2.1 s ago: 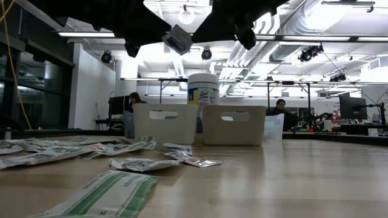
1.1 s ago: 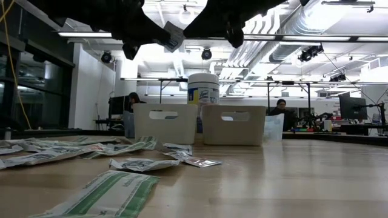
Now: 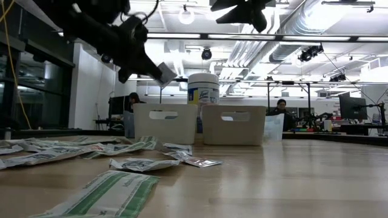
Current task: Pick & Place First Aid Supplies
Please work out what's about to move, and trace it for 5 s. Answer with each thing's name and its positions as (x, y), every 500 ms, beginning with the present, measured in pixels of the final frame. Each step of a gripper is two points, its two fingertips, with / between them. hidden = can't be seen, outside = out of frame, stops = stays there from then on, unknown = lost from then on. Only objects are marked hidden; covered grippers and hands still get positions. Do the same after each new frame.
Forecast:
small white square packet: (164, 75) (149, 85) (144, 87) (144, 87) hidden hidden hidden hidden hidden hidden hidden
robot's left gripper: (161, 73)/(161, 73) (145, 86)/(145, 86) (143, 85)/(143, 85) (142, 87)/(142, 85) (145, 85)/(143, 82) (122, 86)/(116, 81) (62, 104)/(54, 101) (18, 104)/(4, 100) (6, 119)/outside (0, 140)/outside outside
robot's right gripper: (211, 11)/(216, 21) (213, 14)/(218, 24) (212, 12)/(218, 24) (212, 12)/(218, 24) (212, 12)/(218, 25) (219, 18)/(225, 31) (229, 12)/(231, 26) (234, 17)/(235, 30) stops

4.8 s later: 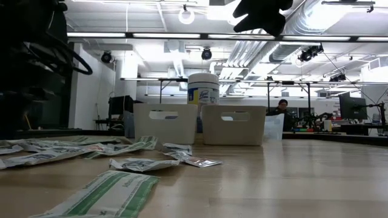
green and white wrapped bandage: (5, 143) (4, 143) (4, 139) (66, 88) (141, 33) (171, 16) (189, 6) (190, 5) (191, 7) (190, 7) (206, 36)
robot's left gripper: (7, 140)/outside outside outside (58, 91)/(58, 91) (141, 12)/(141, 12) (167, 6)/(167, 6) (180, 7)/(180, 7) (180, 7)/(180, 7) (180, 7)/(180, 7) (182, 4)/(181, 6) (163, 1)/(158, 11)
robot's right gripper: (234, 18)/(235, 30) (233, 18)/(235, 30) (233, 17)/(235, 30) (231, 21)/(235, 33) outside/(221, 15) outside/(212, 5) outside/(201, 14) outside/(199, 13) (197, 5)/(199, 10) (198, 8)/(198, 8) (208, 24)/(208, 24)

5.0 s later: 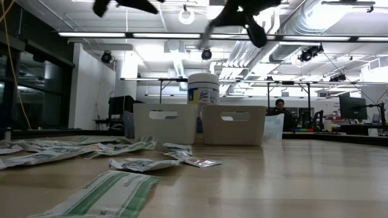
green and white wrapped bandage: (206, 36) (253, 71) (256, 90) (257, 101) hidden hidden hidden hidden hidden hidden hidden
robot's left gripper: (163, 1)/(158, 11) (123, 27)/(117, 33) (108, 39)/(104, 42) (102, 36)/(100, 36) (103, 36)/(100, 36) (103, 37)/(100, 36) (103, 37)/(100, 36) (99, 39)/(93, 38) (69, 85)/(61, 77) (55, 107)/(50, 100) (46, 131)/(37, 128)
robot's right gripper: (208, 24)/(208, 24) (253, 61)/(253, 61) (254, 91)/(254, 91) (255, 94)/(255, 94) (248, 103)/(248, 103) (246, 102)/(250, 106) (255, 89)/(259, 95) (245, 64)/(249, 71) (233, 47)/(235, 56) (230, 41)/(231, 50) (229, 34)/(230, 45)

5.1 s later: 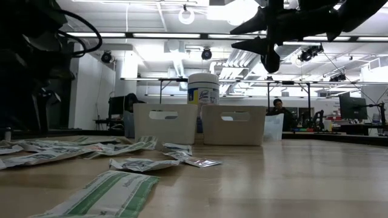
green and white wrapped bandage: (65, 143) (65, 143) (65, 143) (66, 143) (67, 143) (70, 143) (71, 137) (85, 112) (127, 67) (151, 35) (154, 23)
robot's left gripper: (46, 133)/(37, 130) (57, 130)/(53, 125) (59, 128)/(59, 119) (56, 145)/(57, 137) (64, 147)/(66, 137) (68, 144)/(68, 144) (66, 136)/(66, 136) (81, 104)/(81, 104) (130, 56)/(130, 56) (145, 28)/(145, 28) (145, 17)/(145, 17)
robot's right gripper: (229, 35)/(231, 46) (230, 37)/(231, 48) (230, 37)/(231, 48) (230, 37)/(232, 48) (230, 37)/(232, 48) (231, 39)/(232, 50) (231, 42)/(233, 52) (231, 41)/(233, 52) (230, 38)/(232, 49) (212, 20)/(213, 31) (163, 11)/(167, 30)

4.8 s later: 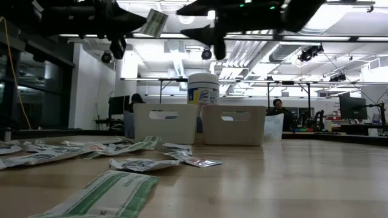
green and white wrapped bandage: (154, 24) (153, 21) (149, 21) (152, 13) (167, 28) (211, 38) (249, 41) hidden hidden hidden hidden
robot's left gripper: (146, 19)/(146, 19) (144, 16)/(144, 16) (142, 14)/(142, 14) (139, 12)/(139, 12) (137, 18)/(137, 18) (130, 23)/(130, 23) (124, 24)/(124, 24) (128, 28)/(128, 28) stops
robot's right gripper: (178, 13)/(182, 31) (150, 4)/(153, 25) (152, 13)/(154, 26) (153, 13)/(153, 13) (158, 23)/(158, 23) (212, 29)/(212, 29) (260, 52)/(260, 52) (262, 83)/(262, 83) (245, 97)/(245, 97) (250, 111)/(250, 111) (250, 111)/(252, 114)

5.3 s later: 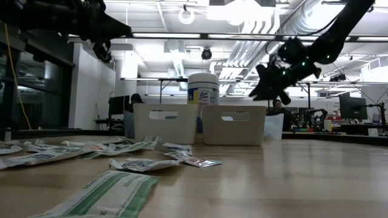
green and white wrapped bandage: (23, 143) (23, 143) (23, 143) (23, 143) (23, 143) (24, 138) (26, 127) (70, 80) (143, 14) (184, 6) (201, 5)
robot's left gripper: (130, 28)/(130, 28) (117, 40)/(117, 40) (57, 89)/(57, 89) (29, 107)/(26, 106) (46, 136)/(27, 136) (33, 152)/(18, 155) (22, 154)/(22, 154) (76, 83)/(76, 83) (143, 8)/(143, 8) (178, 5)/(178, 5) (195, 7)/(195, 7)
robot's right gripper: (249, 97)/(253, 100) (244, 62)/(247, 67) (241, 52)/(243, 59) (241, 45)/(244, 53) (242, 45)/(245, 53) (243, 48)/(246, 55) (244, 49)/(247, 57) (243, 48)/(246, 56) (235, 31)/(238, 38) (227, 3)/(230, 17) outside/(221, 12)

